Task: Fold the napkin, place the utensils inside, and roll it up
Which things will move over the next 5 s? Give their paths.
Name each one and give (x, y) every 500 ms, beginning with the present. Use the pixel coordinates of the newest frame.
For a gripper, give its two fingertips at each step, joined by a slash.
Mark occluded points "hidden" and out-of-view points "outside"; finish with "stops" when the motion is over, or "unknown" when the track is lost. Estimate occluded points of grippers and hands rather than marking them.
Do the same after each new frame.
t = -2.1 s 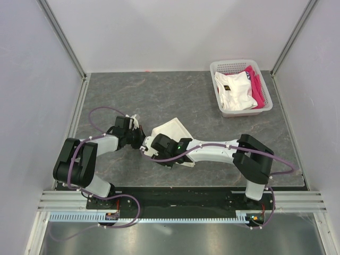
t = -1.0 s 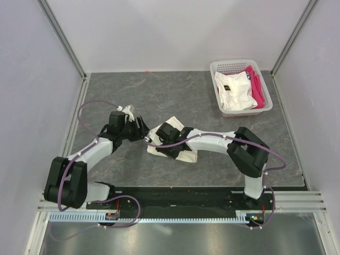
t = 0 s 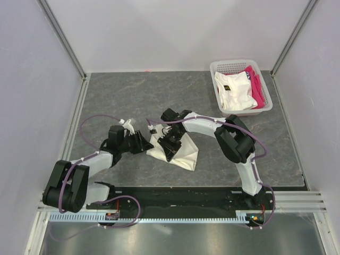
robot's right gripper: (168, 161)/(169, 160) (167, 159)/(170, 156) (167, 163)/(171, 152) (169, 163)/(173, 152) (170, 158)/(171, 156) (170, 162)/(171, 161) (169, 163)/(170, 162) (169, 158)/(174, 152) (165, 160)/(170, 149) (166, 159)/(170, 147) (168, 157)/(170, 150)

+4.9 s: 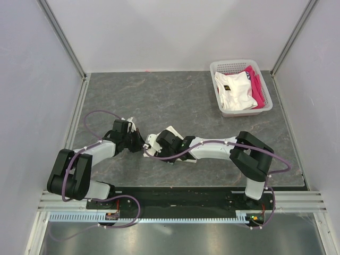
white cloth napkin: (171, 148) (171, 148) (171, 151) (171, 154) (171, 152) (171, 151) (171, 151) (171, 150) (171, 151) (171, 153) (171, 156)
robot's left gripper: (149, 147)/(149, 147) (144, 144)/(151, 141) (144, 143)/(150, 142) (148, 147)/(151, 146) (150, 147)/(150, 147) (150, 146)/(150, 146) (151, 146)/(151, 146) (151, 146)/(151, 146) (148, 143)/(153, 141) (141, 142)/(148, 140) (147, 144)/(152, 143)
robot's right gripper: (167, 159)/(170, 149) (168, 155)/(170, 153) (168, 159)/(169, 158) (168, 160)/(169, 158) (166, 158)/(170, 154) (163, 155)/(169, 143) (166, 158)/(170, 146) (168, 159)/(171, 148) (168, 156)/(169, 152) (168, 158)/(170, 156) (167, 160)/(169, 158)

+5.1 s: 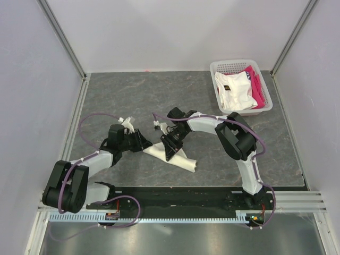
robot's left gripper: (149, 144)/(152, 143) (152, 143)/(152, 143) (154, 142)/(154, 142) (154, 142)/(154, 142) (148, 140)/(156, 138) (145, 144)/(153, 142) (149, 146)/(151, 145) (151, 144)/(151, 144) (152, 143)/(152, 143) (153, 143)/(153, 143) (147, 138)/(154, 135)
robot's right gripper: (167, 160)/(168, 158) (166, 156)/(171, 151) (165, 153)/(170, 144) (166, 156)/(171, 145) (168, 156)/(170, 152) (167, 159)/(168, 156) (166, 159)/(168, 158) (169, 155)/(174, 148) (165, 157)/(170, 145) (167, 159)/(171, 148) (167, 155)/(169, 151)

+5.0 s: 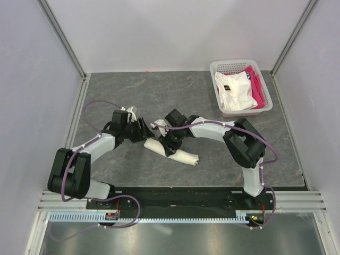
robot's left gripper: (147, 138)/(154, 135) (144, 141)/(151, 139) (151, 146)/(151, 146) (151, 144)/(151, 144) (152, 143)/(152, 143) (152, 143)/(153, 143) (145, 139)/(152, 137) (147, 144)/(153, 142) (152, 144)/(152, 144) (152, 141)/(152, 141) (153, 140)/(153, 140)
robot's right gripper: (167, 155)/(169, 151) (166, 158)/(168, 156) (166, 158)/(168, 156) (168, 153)/(174, 144) (166, 157)/(172, 145) (168, 157)/(172, 150) (168, 154)/(169, 152) (168, 157)/(170, 155) (166, 158)/(170, 156) (168, 155)/(176, 145) (167, 157)/(173, 144)

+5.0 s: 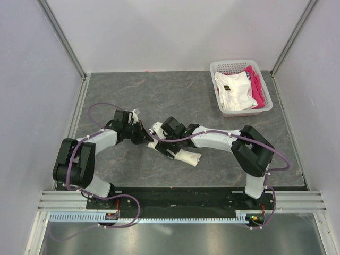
white cloth napkin: (174, 152) (174, 151) (174, 153) (173, 155) (173, 153) (173, 152) (173, 152) (172, 155) (169, 142) (166, 129) (164, 124)
robot's left gripper: (153, 140)/(153, 140) (150, 141)/(156, 138) (149, 141)/(155, 139) (153, 143)/(153, 143) (153, 142)/(153, 142) (153, 143)/(153, 143) (153, 143)/(153, 143) (148, 140)/(154, 137) (126, 120)/(133, 114) (117, 120)/(124, 113) (116, 120)/(124, 114)
robot's right gripper: (167, 157)/(173, 145) (169, 153)/(171, 149) (167, 156)/(169, 154) (165, 157)/(169, 154) (166, 151)/(174, 141) (164, 157)/(170, 142) (166, 159)/(170, 146) (166, 157)/(169, 150) (166, 151)/(168, 143) (159, 129)/(161, 120) (158, 128)/(161, 114)

